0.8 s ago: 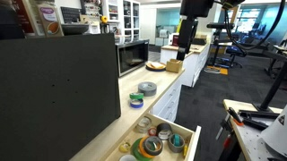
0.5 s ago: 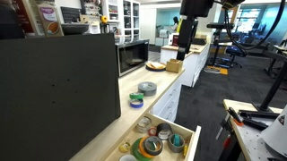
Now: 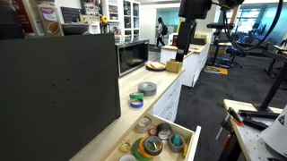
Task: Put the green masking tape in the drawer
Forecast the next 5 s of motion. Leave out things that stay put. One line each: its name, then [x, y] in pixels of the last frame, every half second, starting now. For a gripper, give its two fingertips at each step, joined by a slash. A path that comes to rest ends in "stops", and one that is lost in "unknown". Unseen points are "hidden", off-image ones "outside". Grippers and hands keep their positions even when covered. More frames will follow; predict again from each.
gripper: [183, 54]/[178, 61] [170, 62]/[164, 70] [163, 64]/[157, 72] [161, 63]/[155, 71] [160, 65]/[156, 73] [154, 72]/[150, 80] [145, 79]/[143, 87] [139, 83]/[139, 91] [137, 89]/[138, 96] [139, 94]/[140, 99] [140, 98]/[141, 100]

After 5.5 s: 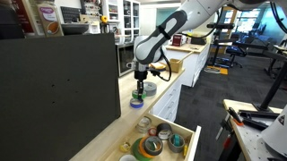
green masking tape roll: [139, 94] [150, 93] [161, 93] [171, 93] [179, 109] [183, 124] [177, 138] [170, 148] [170, 154] [170, 158] [170, 159]
gripper: [140, 97]/[140, 98] [141, 83]/[141, 84] [156, 83]/[156, 84] [172, 98]/[172, 99] [184, 115]/[185, 116] [189, 132]/[190, 134] [182, 144]/[183, 146] [173, 156]/[174, 158] outside [174, 159]/outside [171, 152]/outside

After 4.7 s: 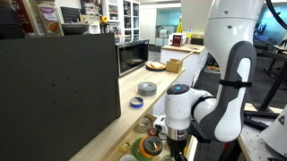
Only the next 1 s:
gripper: [173, 157]/outside [170, 145]/outside [167, 128]/[172, 144]

